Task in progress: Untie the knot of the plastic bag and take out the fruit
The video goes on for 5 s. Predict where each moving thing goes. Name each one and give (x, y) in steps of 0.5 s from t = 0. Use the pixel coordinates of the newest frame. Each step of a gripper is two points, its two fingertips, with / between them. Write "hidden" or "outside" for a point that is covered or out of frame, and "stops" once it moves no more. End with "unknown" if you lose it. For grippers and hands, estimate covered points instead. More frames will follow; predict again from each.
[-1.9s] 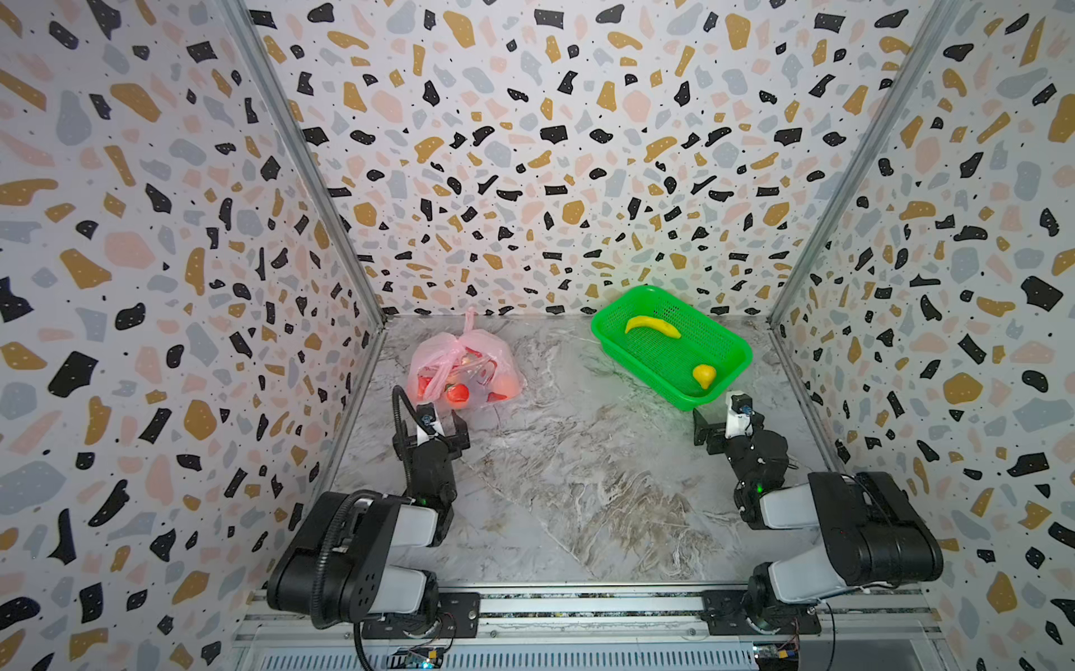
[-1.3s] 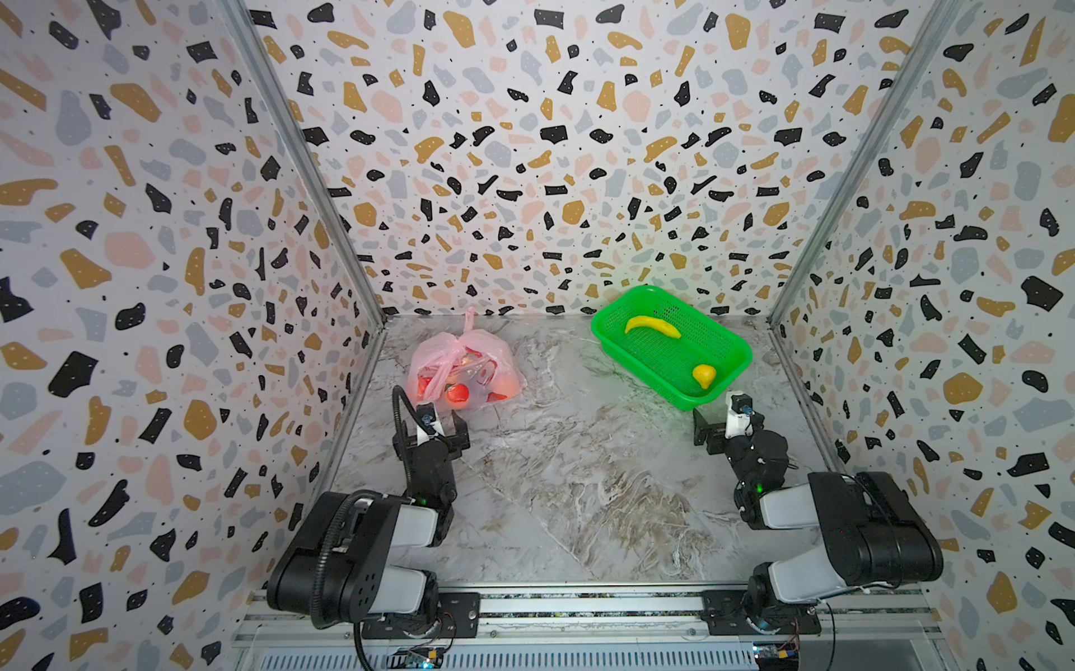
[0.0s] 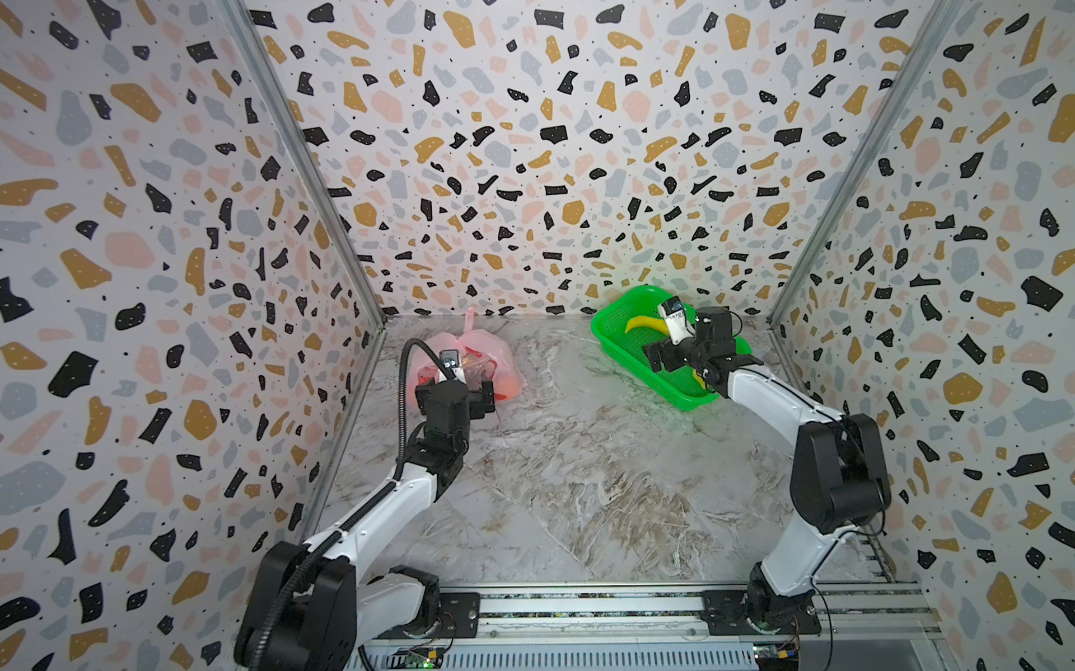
green plastic basket: (670, 346) (670, 346) (685, 349) (701, 353) (719, 359) (721, 362) (707, 365) stops
yellow banana: (653, 325) (653, 325) hidden (699, 334) (720, 341) (725, 345) hidden hidden hidden hidden hidden
yellow lemon: (704, 376) (704, 376) (713, 384) (724, 392) (737, 399) (738, 402) (720, 405) stops
robot's left gripper: (435, 379)/(481, 376) (440, 382)/(486, 380) (440, 389)/(486, 388) (440, 389)/(486, 387) (440, 388)/(486, 386) (438, 390)/(484, 388) (434, 391)/(480, 387) (400, 341)/(447, 333) (386, 347)/(424, 341) (402, 361)/(436, 353) (421, 370)/(440, 364)
robot's right gripper: (643, 348)/(678, 332) (634, 363)/(655, 351) (639, 371)/(647, 366) (651, 369)/(656, 367) (669, 366)/(675, 365) (665, 372)/(677, 371) (643, 372)/(663, 372) (640, 367)/(667, 364) (634, 376)/(660, 372) stops

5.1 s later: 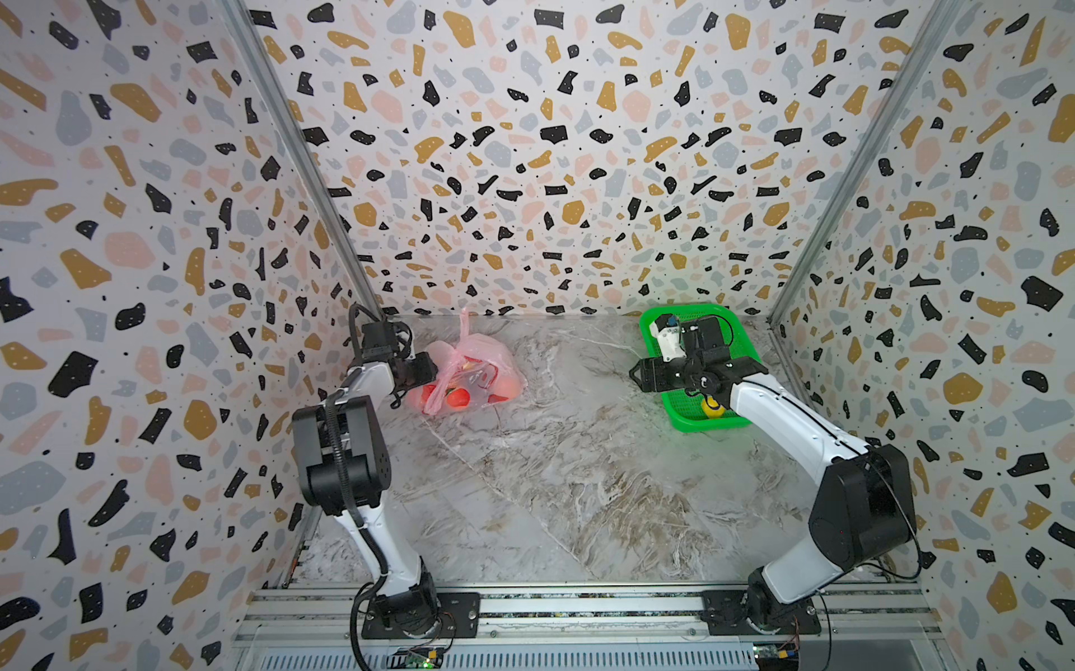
pink plastic bag of fruit: (467, 372) (482, 376) (523, 410) (539, 446) (536, 448) (550, 451) (570, 457) stops
robot's left gripper: (426, 373)/(439, 369) (460, 370)/(461, 369) (516, 410)/(516, 410) (507, 445)/(508, 445) (506, 443)/(507, 443) (513, 444)/(513, 444) (534, 447)/(539, 448) (519, 430)/(551, 443) (523, 430)/(560, 454) (535, 441)/(552, 453) (543, 448)/(544, 448)
robot's right gripper: (629, 374)/(656, 370) (630, 377)/(656, 373) (630, 387)/(656, 381) (589, 451)/(604, 427) (560, 451)/(571, 429) (585, 433)/(585, 432) (613, 446)/(617, 442) (606, 455)/(621, 434) (592, 449)/(604, 427) (590, 446)/(597, 433) (592, 442)/(592, 441)

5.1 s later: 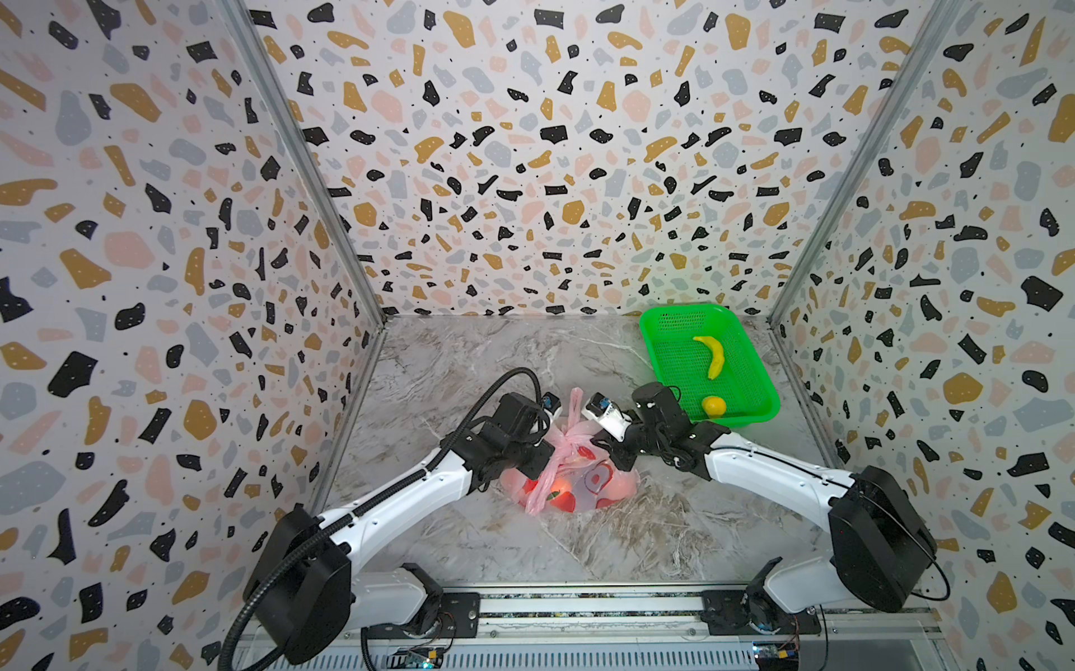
pink plastic bag of fruit: (571, 463) (576, 451) (578, 454) (580, 453) (580, 447) (587, 444) (603, 443) stops
robot's left gripper: (542, 447)/(543, 447) (525, 422)/(526, 423) (511, 429)/(512, 429) (517, 423)/(518, 424) (505, 422)/(506, 422) (490, 422)/(513, 428) (537, 399)/(575, 433) (544, 414)/(581, 442) (566, 412)/(568, 413) (536, 401)/(537, 401) (532, 409)/(533, 409)
robot's right gripper: (592, 441)/(593, 440) (624, 420)/(625, 419) (636, 438)/(651, 427) (599, 432)/(614, 412) (613, 412)/(613, 411) (646, 402)/(647, 401) (641, 406)/(642, 405) (639, 402)/(640, 401) (640, 401)/(641, 400) (652, 410)/(653, 409) (661, 427)/(662, 427)

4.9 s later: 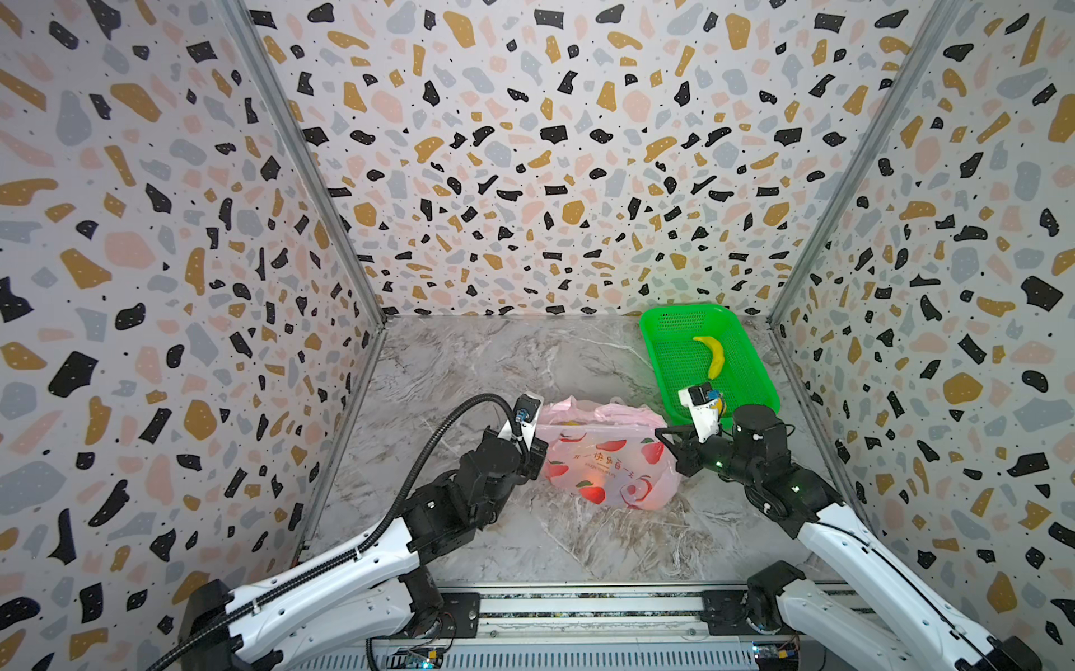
pink plastic bag of fruit: (606, 453) (610, 423) (594, 414) stops
robot's left gripper: (532, 414)/(533, 414) (521, 360)/(522, 360) (498, 389)/(499, 389) (490, 402)/(517, 408) (515, 392)/(559, 421) (488, 395)/(538, 422) (534, 420)/(564, 470) (562, 420)/(578, 475) (571, 419)/(579, 466) (577, 425)/(581, 444) (572, 417)/(573, 418)
robot's right gripper: (658, 431)/(659, 430) (660, 381)/(661, 381) (668, 407)/(678, 404) (631, 401)/(644, 389) (632, 410)/(646, 398) (626, 419)/(639, 405) (627, 430)/(640, 415) (642, 420)/(656, 405) (651, 416)/(665, 402) (656, 413)/(671, 400) (648, 417)/(660, 403)

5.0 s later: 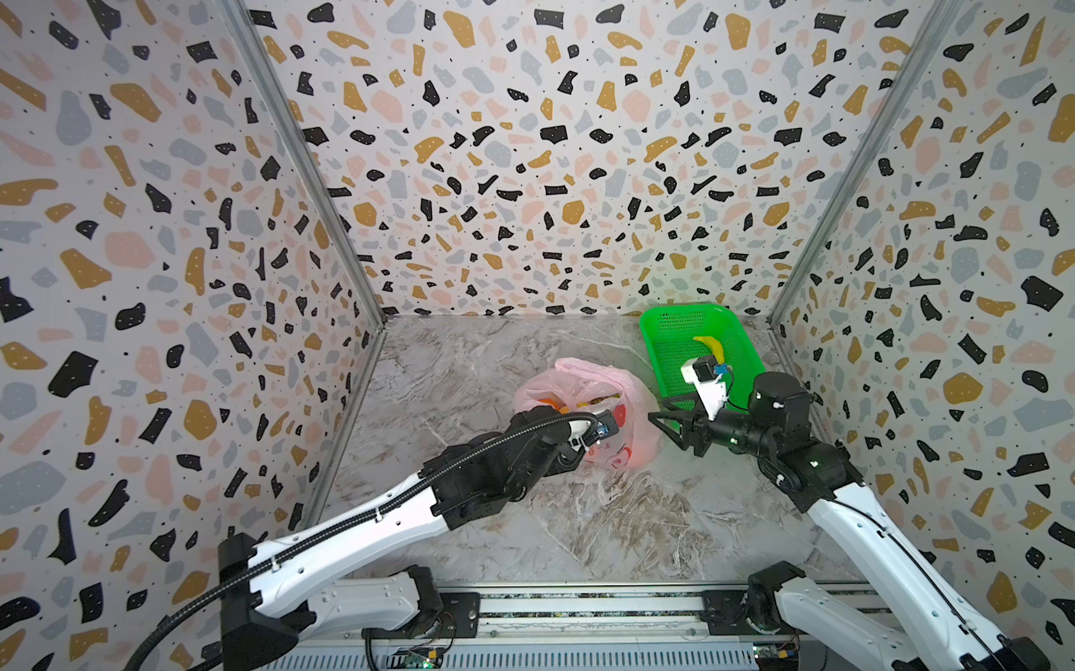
pink plastic bag of fruit: (588, 413) (590, 433) (590, 436) (593, 449) (592, 455) (595, 456) (602, 474) (604, 471) (604, 469) (605, 465) (610, 456)
robot's left gripper: (572, 417)/(573, 418) (539, 411)/(540, 411) (526, 424)/(527, 424) (533, 426)/(534, 427) (548, 448)/(549, 449) (544, 444)/(545, 445) (544, 456)/(545, 456) (540, 457)/(540, 458) (544, 450)/(545, 451) (546, 451)/(547, 452) (543, 460)/(544, 461)
robot's right gripper: (647, 417)/(659, 403) (595, 430)/(603, 414) (574, 431)/(587, 421) (632, 440)/(658, 432) (595, 459)/(616, 447) (586, 476)/(612, 465) (598, 530)/(633, 513) (620, 495)/(649, 484) (622, 491)/(642, 484) (593, 473)/(612, 469) (659, 422)/(689, 435)

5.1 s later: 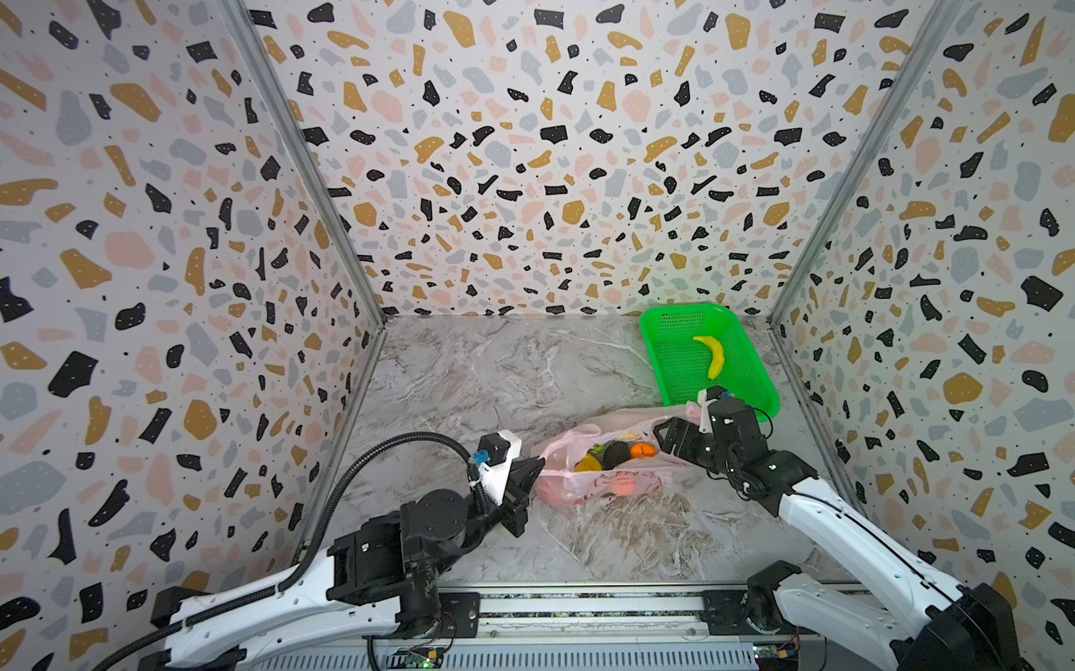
pink plastic bag of fruit: (611, 455) (610, 458) (595, 486) (600, 471) (600, 469) (597, 481) (595, 495) (599, 484) stops
robot's left gripper: (544, 460)/(545, 461) (569, 478)/(570, 479) (544, 462)/(545, 463) (535, 477)/(536, 477) (545, 478)/(546, 478) (549, 449)/(550, 450) (544, 460)/(545, 461) (537, 488)/(538, 489) (552, 465)/(553, 466) (549, 459)/(550, 459) (547, 458)/(548, 459)
robot's right gripper: (656, 429)/(685, 441) (606, 465)/(633, 461) (585, 546)/(611, 530) (610, 458)/(645, 461) (593, 475)/(623, 467) (570, 488)/(600, 477) (565, 540)/(596, 514) (594, 444)/(633, 442) (591, 466)/(626, 440) (604, 483)/(613, 471) (594, 507)/(601, 494)

